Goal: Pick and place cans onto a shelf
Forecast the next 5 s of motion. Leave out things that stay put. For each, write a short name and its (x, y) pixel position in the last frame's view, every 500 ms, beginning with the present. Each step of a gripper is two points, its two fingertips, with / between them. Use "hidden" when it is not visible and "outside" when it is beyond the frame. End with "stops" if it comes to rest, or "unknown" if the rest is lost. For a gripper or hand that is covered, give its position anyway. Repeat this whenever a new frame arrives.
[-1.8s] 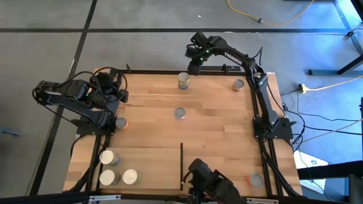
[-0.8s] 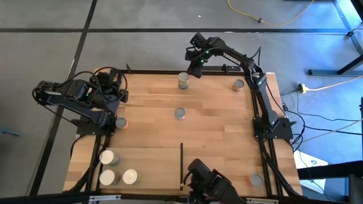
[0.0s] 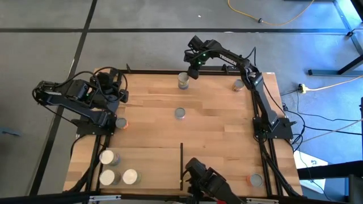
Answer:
can with white lid: (183, 80) (183, 80) (183, 80) (183, 80) (183, 80) (184, 81) (185, 82) (185, 83) (185, 85) (183, 88) (180, 89)
robot's right gripper: (187, 74)/(188, 72) (187, 74)/(188, 72) (186, 76)/(187, 74) (186, 76)/(188, 74) (186, 76)/(188, 74) (187, 76)/(187, 75) (187, 75)/(187, 75) (186, 76)/(186, 76) (185, 78)/(185, 78) (184, 80)/(184, 80) (180, 82)/(180, 82)

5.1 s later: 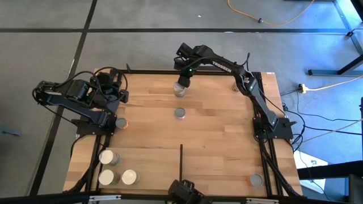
can with white lid: (180, 89) (181, 92) (183, 95) (184, 98) (180, 101) (174, 105) (167, 112) (163, 118) (162, 124) (164, 126) (166, 128)
robot's right gripper: (179, 82)/(179, 82) (181, 85)/(181, 85) (182, 87)/(182, 87) (183, 91)/(183, 91) (180, 91)/(180, 91) (173, 98)/(173, 98) (165, 103)/(165, 103) (161, 113)/(161, 113) (161, 117)/(161, 117) (164, 120)/(164, 120) (164, 121)/(164, 120)

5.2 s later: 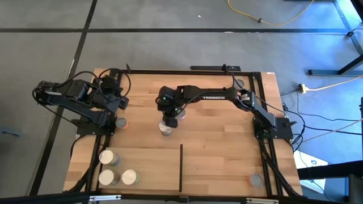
robot's left gripper: (123, 89)/(123, 89) (123, 89)/(123, 89) (131, 100)/(131, 100) (143, 110)/(143, 113) (154, 123)/(152, 125) (161, 130)/(160, 132) (161, 132)/(160, 133) (163, 132)/(162, 134) (165, 133)/(164, 135) (165, 132)/(164, 133) (164, 129)/(163, 131)
robot's right gripper: (163, 120)/(163, 119) (156, 114)/(156, 113) (165, 99)/(165, 99) (184, 83)/(184, 83) (193, 75)/(193, 74) (199, 75)/(199, 75) (208, 75)/(208, 74) stops

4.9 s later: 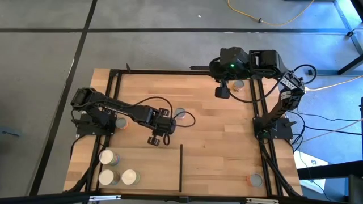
can with white lid: hidden hidden hidden hidden (158, 130) (148, 138) (137, 151) (132, 155) stops
robot's left gripper: (165, 129)/(164, 131) (163, 130)/(162, 132) (162, 130)/(162, 131) (160, 130)/(160, 130) (159, 129)/(159, 129) (147, 137)/(147, 137) (135, 150)/(135, 150) (130, 156)/(130, 156) (130, 160)/(130, 160) stops

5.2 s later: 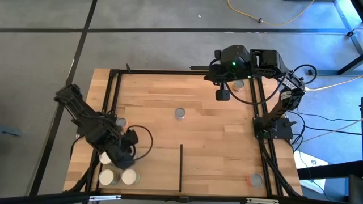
robot's left gripper: (130, 150)/(131, 151) (126, 135)/(126, 135) (126, 139)/(126, 139) (127, 141)/(127, 141) (129, 143)/(129, 143) (133, 128)/(133, 128) (134, 113)/(134, 113) (135, 109)/(135, 109) (134, 108)/(134, 108) (133, 109)/(133, 109) (132, 112)/(132, 112)
robot's right gripper: (204, 79)/(204, 78) (204, 79)/(204, 78) (204, 79)/(204, 78) (204, 79)/(204, 78) (204, 79)/(204, 78) (216, 72)/(216, 71) (229, 71)/(229, 70) (245, 110)/(245, 109) (265, 138)/(265, 138) (259, 155)/(259, 154) (259, 159)/(258, 156)

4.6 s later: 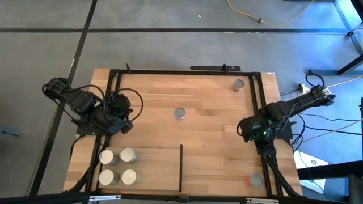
robot's left gripper: (133, 111)/(133, 111) (133, 112)/(133, 112) (133, 112)/(133, 112) (134, 113)/(134, 113) (135, 117)/(135, 117) (135, 118)/(135, 118) (135, 118)/(135, 118) (135, 118)/(135, 118) (136, 117)/(136, 117) stops
robot's right gripper: (259, 155)/(259, 155) (260, 160)/(259, 157) (257, 169)/(256, 166) (260, 176)/(259, 173) (256, 175)/(256, 172) (255, 176)/(254, 173) (257, 177)/(256, 174) (255, 175)/(255, 174) (247, 173)/(247, 173) (238, 160)/(239, 160) (224, 136)/(225, 136)

